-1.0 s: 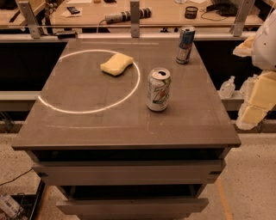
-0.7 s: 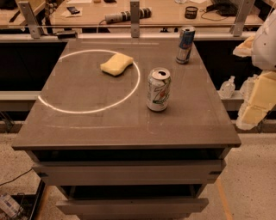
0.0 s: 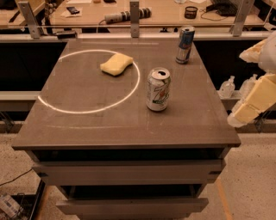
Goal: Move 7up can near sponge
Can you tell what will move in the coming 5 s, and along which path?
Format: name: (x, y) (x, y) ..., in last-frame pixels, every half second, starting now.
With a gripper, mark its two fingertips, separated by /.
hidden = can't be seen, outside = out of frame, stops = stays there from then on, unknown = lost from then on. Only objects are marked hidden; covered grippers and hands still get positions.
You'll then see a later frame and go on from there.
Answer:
robot gripper with yellow fingers: (232, 122)/(241, 56) (205, 105)/(232, 55) (182, 85)/(217, 48) (161, 79)/(199, 43) (146, 78)/(182, 42) (138, 82)/(171, 45) (139, 88)/(171, 51) (140, 94)/(170, 57) (143, 101)/(170, 63) (145, 98)/(165, 70) (146, 92)/(159, 75)

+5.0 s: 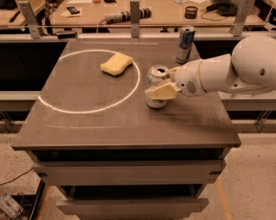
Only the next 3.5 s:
silver 7up can: (157, 86) (152, 78) (150, 73) (150, 71) (150, 68) (149, 58) (148, 53) (147, 53)
robot gripper with yellow fingers: (146, 92)/(159, 75) (142, 82)/(154, 67) (141, 77)/(152, 63) (141, 74)/(151, 61) (141, 71)/(151, 58) (138, 60)/(149, 49) (138, 54)/(148, 44) (137, 53)/(147, 43)

